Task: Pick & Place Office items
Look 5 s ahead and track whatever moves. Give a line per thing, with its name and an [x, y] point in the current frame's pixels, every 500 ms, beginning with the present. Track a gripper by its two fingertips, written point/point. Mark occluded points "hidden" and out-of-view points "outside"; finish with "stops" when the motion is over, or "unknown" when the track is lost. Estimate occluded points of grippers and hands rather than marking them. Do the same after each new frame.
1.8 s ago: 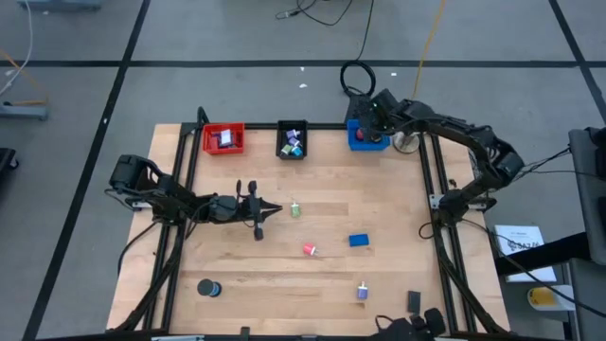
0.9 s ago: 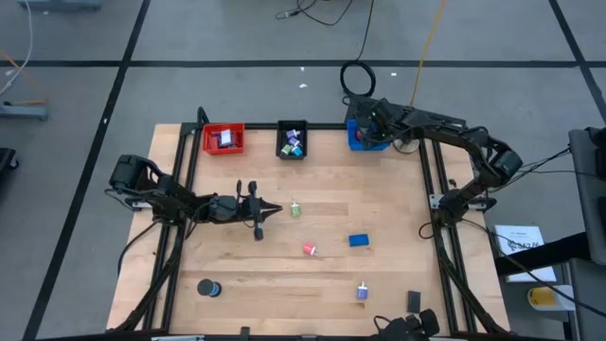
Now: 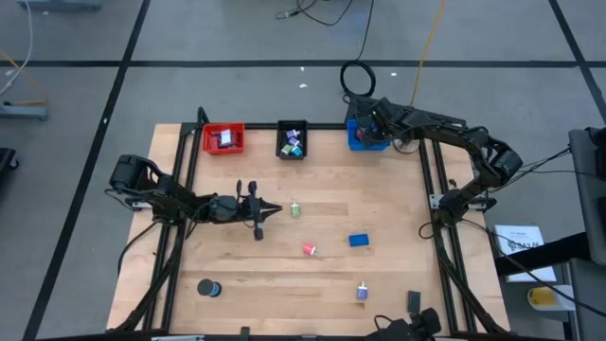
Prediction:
small green bottle: [295, 209] [295, 209] [295, 209] [295, 209] [295, 209] [295, 209] [295, 209] [295, 209] hidden hidden [287, 129]
robot's left gripper: [282, 207]/[283, 209] [282, 207]/[283, 209] [284, 210]/[285, 211] [292, 220]/[292, 222] [297, 217]/[300, 223] [294, 208]/[306, 224] [289, 203]/[303, 215] [288, 201]/[300, 211] [285, 203]/[291, 208] [274, 152]/[281, 157] [282, 131]/[288, 135]
robot's right gripper: [370, 135]/[385, 129] [371, 127]/[386, 121] [364, 158]/[368, 154] [357, 176]/[357, 175] stops

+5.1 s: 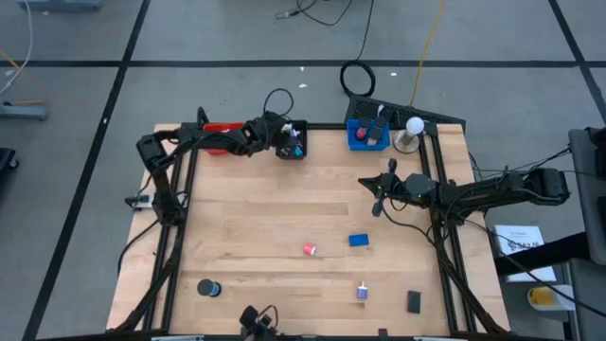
robot's left gripper: [283, 130]/[289, 133] [281, 137]/[288, 141] [281, 134]/[288, 137] [284, 133]/[290, 137] [283, 135]/[289, 138] [283, 137]/[289, 141] [281, 135]/[292, 142] [287, 133]/[290, 135] [287, 136]/[287, 136] [286, 132]/[287, 132] [305, 167]/[305, 168]

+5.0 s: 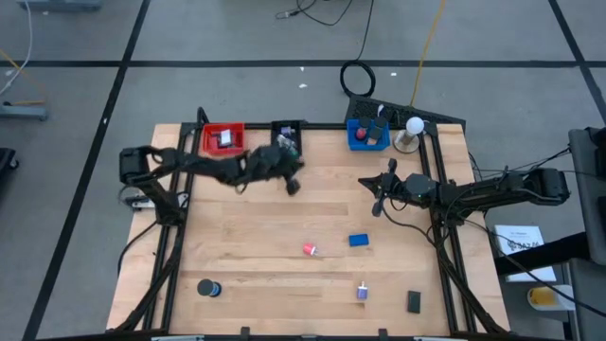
small blue box: [359, 240] [359, 240] [359, 240] [359, 240] [358, 240] [357, 235] [353, 221] [343, 211] [331, 209] [328, 210] [327, 212]
robot's left gripper: [304, 163]/[305, 163] [299, 198]/[299, 198] [297, 209]/[297, 209] [296, 209]/[297, 210] [296, 209]/[297, 210] [294, 212]/[294, 213] [297, 209]/[298, 215] [302, 201]/[305, 211] [319, 206]/[322, 213] [325, 208]/[329, 216] [327, 213]/[327, 215]
robot's right gripper: [358, 180]/[358, 179] [358, 180]/[358, 179] [354, 198]/[354, 198] [368, 233]/[369, 225] [363, 252]/[363, 235] [362, 248]/[363, 237] [357, 227]/[359, 217] [344, 216]/[346, 207] [334, 214]/[337, 205] [331, 215]/[334, 206] [330, 216]/[332, 207]

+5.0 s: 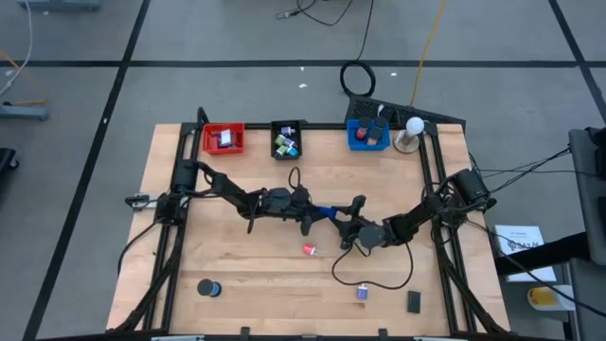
small blue box: [327, 212] [316, 205] [285, 185] [251, 165] [224, 143] hidden hidden hidden hidden hidden hidden
robot's left gripper: [327, 213]/[327, 215] [320, 208]/[321, 211] [280, 183]/[281, 186] [254, 163]/[257, 164] [226, 143]/[229, 143] [218, 137]/[222, 138] [220, 140]/[223, 142] [214, 142]/[217, 144] [215, 141]/[222, 144] [219, 135]/[227, 139] [233, 130]/[239, 134]
robot's right gripper: [329, 216]/[332, 207] [336, 213]/[342, 200] [343, 210]/[347, 202] [348, 203]/[348, 202] stops

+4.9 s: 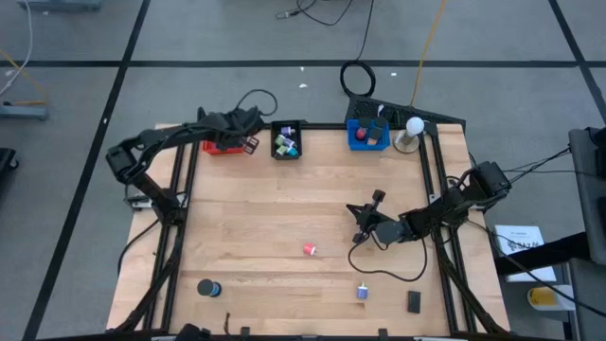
robot's left gripper: [227, 129]/[235, 134] [265, 151]/[265, 151] [273, 185]/[273, 187] [279, 207]/[279, 209] [299, 232]/[299, 234] [309, 245]/[309, 247] [312, 244]/[312, 246] [312, 244]/[311, 253] [309, 243]/[307, 261] [313, 236]/[310, 256] [311, 242]/[308, 255]
robot's right gripper: [346, 205]/[347, 205] [347, 205]/[347, 205] [340, 212]/[340, 212] [338, 210]/[339, 210] [337, 220]/[340, 210] stops

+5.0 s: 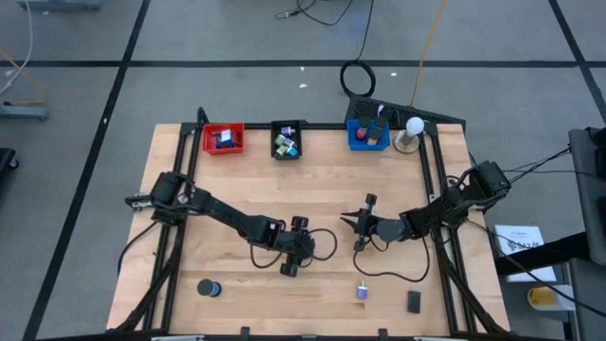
small pink bottle: hidden hidden hidden [262, 215] [265, 213] hidden hidden [277, 160] [284, 148] [289, 139] [291, 137]
robot's left gripper: [311, 242]/[308, 255] [301, 236]/[303, 244] [271, 219]/[276, 226] [261, 213]/[267, 218] [260, 209]/[268, 216] [258, 204]/[269, 213] [265, 190]/[270, 196] [273, 150]/[279, 155] [280, 144]/[285, 149] [286, 136]/[291, 140] [289, 137]/[297, 142]

